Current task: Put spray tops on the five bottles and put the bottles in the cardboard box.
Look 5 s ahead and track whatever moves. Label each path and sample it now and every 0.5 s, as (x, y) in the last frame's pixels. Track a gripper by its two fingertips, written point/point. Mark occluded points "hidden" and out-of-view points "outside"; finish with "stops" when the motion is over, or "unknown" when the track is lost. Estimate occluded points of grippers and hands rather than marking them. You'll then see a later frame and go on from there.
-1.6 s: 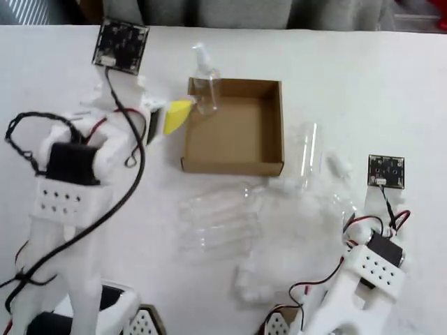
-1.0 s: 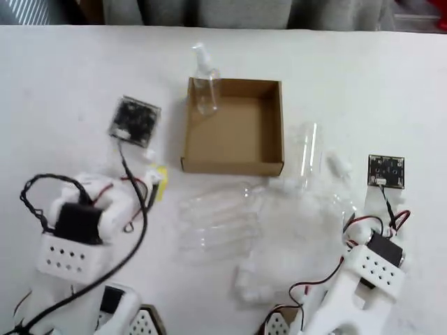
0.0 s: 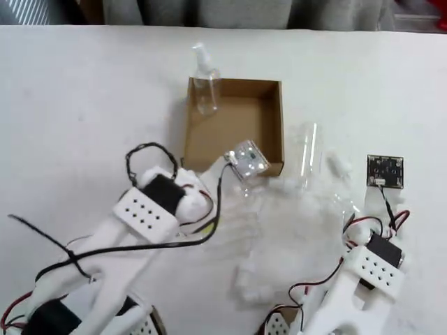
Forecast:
left gripper: (193, 204)/(210, 231) (211, 193)/(226, 221) (225, 183)/(240, 212) (225, 179)/(239, 209) (224, 178)/(239, 207) (218, 178)/(233, 208) (218, 177)/(234, 207) (222, 174)/(241, 203) (221, 175)/(239, 209) (223, 179)/(240, 213) (230, 183)/(244, 212)

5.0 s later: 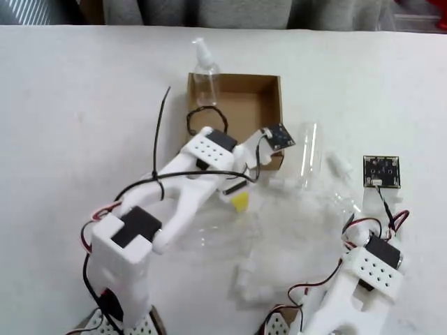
clear plastic bottle: (216, 197) (213, 195) (211, 192) (178, 180) (135, 190) (116, 200) (106, 208) stops
left gripper: (230, 183)/(244, 212) (228, 181)/(243, 211) (227, 179)/(241, 209) (201, 168)/(217, 198) (149, 178)/(174, 203) (124, 184)/(154, 200) (110, 188)/(144, 195) stops
right gripper: (351, 216)/(356, 218) (351, 216)/(356, 218) (351, 216)/(356, 218) (351, 216)/(356, 218) (351, 216)/(356, 218) (344, 216)/(351, 215) (334, 214)/(341, 209) (315, 205)/(318, 189) (296, 196)/(296, 170) (291, 195)/(290, 167) (293, 193)/(292, 167)

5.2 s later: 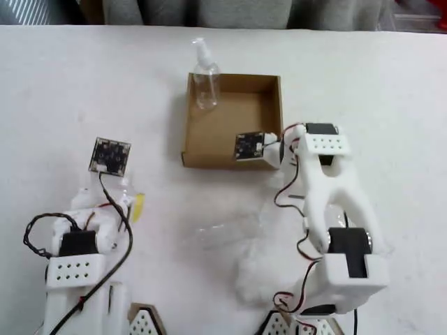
clear plastic bottle: (106, 208) (107, 208) (107, 208) (107, 208) (107, 208) (107, 208) (107, 208) (130, 185) (152, 161) (201, 174) (225, 190)
white spray top: (287, 184) (287, 184) (287, 184) (287, 184) (288, 183) (288, 183) hidden hidden (322, 100) (333, 87) (347, 71)
left gripper: (110, 187)/(144, 194) (111, 187)/(144, 195) (111, 187)/(144, 195) (111, 187)/(144, 195) (111, 187)/(144, 195) (111, 187)/(144, 195) (111, 187)/(144, 195) (129, 163)/(165, 171) (147, 140)/(185, 148) (201, 148)/(237, 166) (230, 162)/(264, 187)
right gripper: (295, 193)/(293, 167) (293, 193)/(291, 170) (289, 192)/(288, 172) (290, 190)/(289, 174) (290, 189)/(290, 176) (293, 183)/(295, 172) (307, 156)/(316, 148) (306, 127)/(326, 124) (305, 98)/(336, 100) (317, 72)/(355, 77) (331, 52)/(366, 61)

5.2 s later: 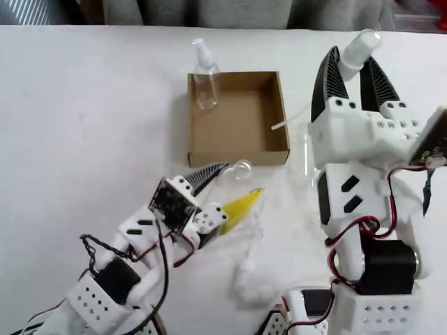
clear plastic bottle: (223, 192) (224, 197) (224, 197) (224, 197) (224, 198) stops
white spray top: (351, 66) (313, 90) (307, 94) (301, 99) (304, 94) (286, 99) (274, 114) (264, 129) (254, 145) (250, 159) (248, 165)
left gripper: (229, 163)/(263, 189) (228, 169)/(261, 194) (228, 169)/(261, 194) (228, 170)/(261, 195) (228, 169)/(261, 194) (228, 169)/(261, 195) (228, 170)/(261, 195) (228, 171)/(261, 196) stops
right gripper: (335, 46)/(367, 55) (296, 75)/(329, 81) (291, 80)/(323, 84) (287, 86)/(316, 88) (289, 80)/(320, 84) (270, 88)/(301, 87) (258, 104)/(288, 105) (249, 122)/(277, 125) (240, 140)/(266, 145) (235, 155)/(261, 157) (234, 162)/(259, 163)

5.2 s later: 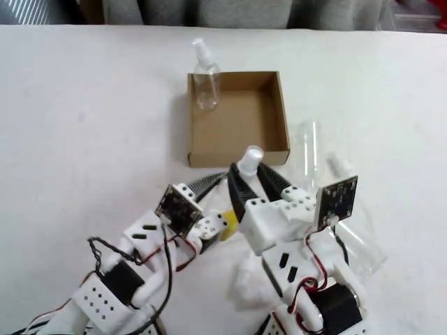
clear plastic bottle: (225, 201) (224, 199) (226, 202) (223, 199) (220, 196) stops
white spray top: (248, 166) (246, 165) (248, 170) (246, 167) (244, 165) (242, 163) (241, 162) (237, 159) (236, 160) (236, 163) (237, 167)
left gripper: (228, 172)/(260, 199) (226, 172)/(258, 197) (228, 174)/(260, 200) (225, 171)/(258, 197) (223, 168)/(255, 193) (221, 166)/(254, 190) (221, 166)/(254, 189) (221, 167)/(254, 189) (220, 167)/(253, 190) stops
right gripper: (233, 163)/(259, 163) (231, 163)/(256, 163) (232, 167)/(281, 161) (250, 161)/(285, 157) (267, 155)/(288, 153) (284, 145)/(292, 144) (272, 128)/(279, 127) (259, 123)/(266, 122) (276, 100)/(283, 100) (269, 114)/(276, 114) (254, 138)/(261, 137)

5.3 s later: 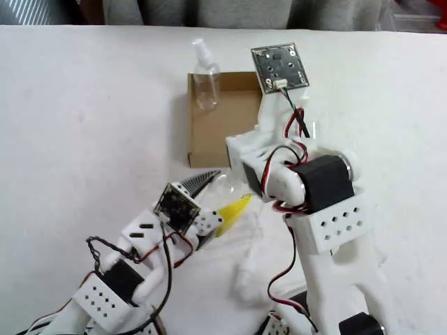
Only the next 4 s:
clear plastic bottle: (218, 197) (218, 196) (205, 182) (195, 147) (195, 104) (213, 87) (214, 94) (212, 98) (204, 98)
white spray top: (237, 169) (239, 167) (223, 149) (209, 109) (205, 61) (217, 42) (217, 56) (214, 66) (205, 68)
left gripper: (221, 170)/(252, 194) (221, 170)/(253, 194) (204, 155)/(239, 174) (191, 119)/(230, 134) (187, 74)/(231, 90) (204, 58)/(245, 70) (205, 70)/(243, 79) (202, 77)/(238, 84) (194, 78)/(228, 84)
right gripper: (245, 153)/(252, 151) (270, 145)/(277, 144) (319, 161)/(325, 162) (338, 193)/(345, 194) (335, 222)/(341, 224) (325, 234)/(331, 236) (324, 231)/(331, 231) stops

